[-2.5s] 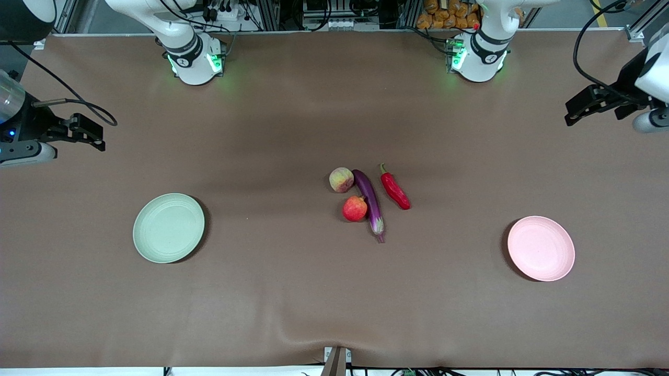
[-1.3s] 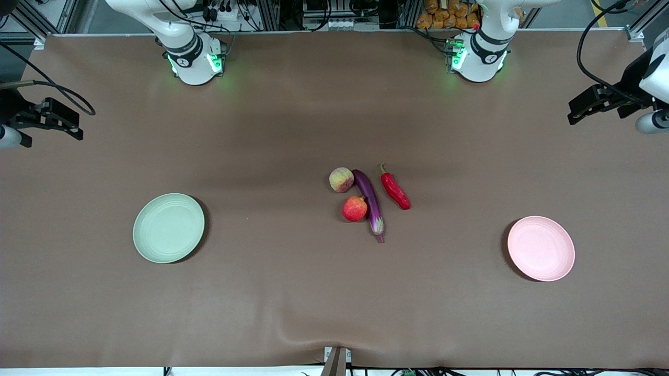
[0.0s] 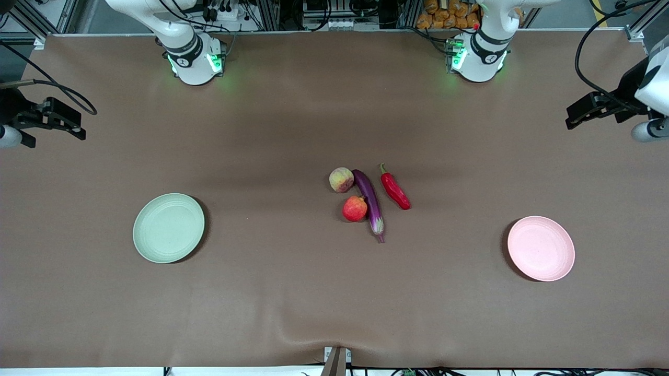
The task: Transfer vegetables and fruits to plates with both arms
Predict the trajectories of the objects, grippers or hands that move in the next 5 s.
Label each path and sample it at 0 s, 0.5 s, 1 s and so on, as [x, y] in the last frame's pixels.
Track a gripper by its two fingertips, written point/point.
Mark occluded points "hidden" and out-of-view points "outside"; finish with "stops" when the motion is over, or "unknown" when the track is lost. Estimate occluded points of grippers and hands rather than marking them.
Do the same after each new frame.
red chili pepper: [395, 189] [395, 189] [395, 189] [395, 189] [395, 189] [395, 189] [395, 189] hidden [488, 210] [536, 221] [555, 238]
robot's left gripper: [568, 126]/[613, 120] [508, 154]/[546, 143] [447, 172]/[481, 158] [403, 189]/[431, 173] [384, 199]/[408, 183] [383, 200]/[404, 184] [387, 199]/[403, 185] [405, 200]/[413, 194] [470, 217]/[478, 210] [540, 233]/[550, 228] [552, 248]/[562, 244]
robot's right gripper: [37, 143]/[83, 136] [37, 143]/[83, 136] [42, 145]/[87, 137] [43, 145]/[88, 137] [44, 145]/[89, 137] [48, 148]/[92, 139] [56, 153]/[99, 145] [74, 170]/[112, 163] [96, 189]/[134, 182] [201, 220]/[231, 226] [267, 229]/[290, 244]

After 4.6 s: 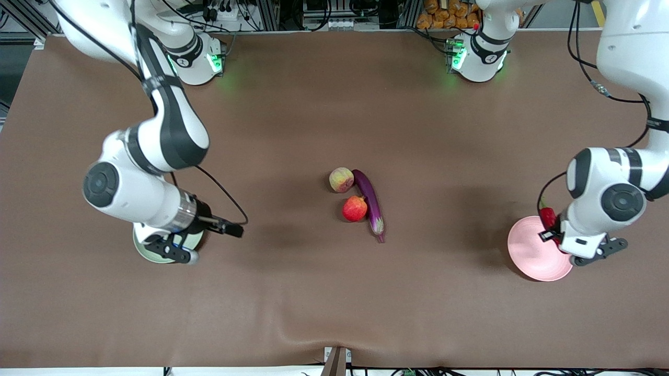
red chili pepper: [551, 225] [554, 240] [547, 245] stops
red pomegranate: [355, 209] [355, 209] [355, 209] [355, 209] [354, 209] [341, 215] [270, 236] [176, 226] [149, 212] [161, 208] [163, 206]
purple eggplant: [370, 204] [370, 204] [370, 204] [370, 204] [370, 204] [370, 204] [370, 204] [370, 204] [389, 207] [452, 212] [512, 216]
robot's left gripper: [548, 236]/[558, 231] [551, 250]/[562, 246] [554, 260]/[583, 249] [513, 245]/[539, 231] [464, 229]/[487, 213] [410, 220]/[431, 201] [373, 207]/[390, 189] [364, 205]/[376, 194] [380, 210]/[388, 202] [446, 214]/[456, 208] [521, 219]/[532, 216]
robot's right gripper: [213, 225]/[241, 233] [281, 223]/[304, 238] [321, 212]/[342, 229] [333, 209]/[354, 225] [342, 201]/[362, 217] [335, 210]/[351, 225] [262, 233]/[278, 250] [164, 227]/[185, 237] [140, 214]/[162, 216] [150, 210]/[172, 211] [152, 216]/[177, 219]

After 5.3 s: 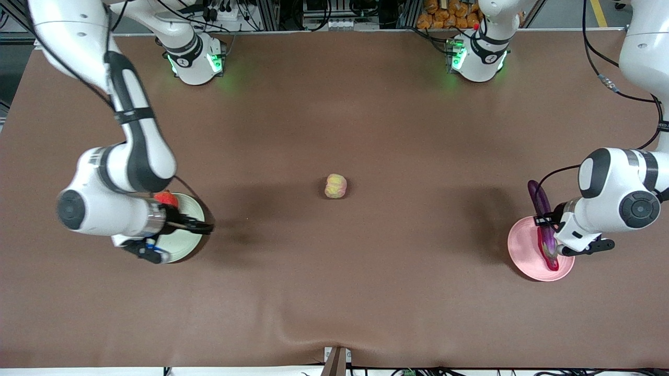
purple eggplant: [545, 218] [543, 232] [542, 242] stops
yellow-pink peach: [336, 186] [336, 186] [336, 186] [336, 186] hidden hidden [172, 235] stops
robot's left gripper: [538, 220]/[549, 217] [539, 232]/[550, 230] [536, 241]/[547, 239] [532, 246]/[552, 243] [543, 257]/[573, 253] [582, 232]/[614, 222] [609, 193]/[646, 183] [611, 135]/[656, 125] [583, 119]/[626, 111] [570, 116]/[613, 110] [572, 111]/[616, 104]
robot's right gripper: [184, 218]/[209, 227] [268, 209]/[294, 220] [310, 193]/[338, 198] [319, 187]/[345, 191] [320, 191]/[339, 194] [260, 218]/[279, 225] [179, 237]/[199, 241] [159, 239]/[179, 242] [148, 242]/[174, 245] [84, 224]/[117, 225] [43, 176]/[88, 173]

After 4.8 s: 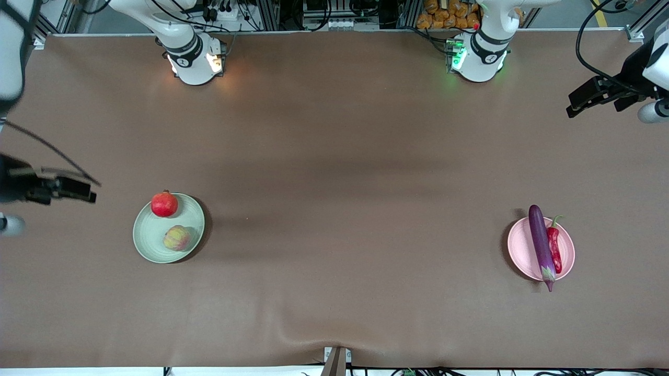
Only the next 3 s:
robot's left gripper: [570, 114]/[613, 108] [576, 107]/[620, 100] [575, 108]/[619, 102] [580, 109]/[625, 103] [580, 110]/[625, 103] [579, 109]/[625, 102] [584, 106]/[630, 99]
robot's right gripper: [52, 200]/[93, 198] [43, 153]/[88, 151] [50, 143]/[94, 141] [36, 142]/[80, 134] [21, 143]/[66, 131] [21, 137]/[66, 129] [21, 136]/[66, 128]

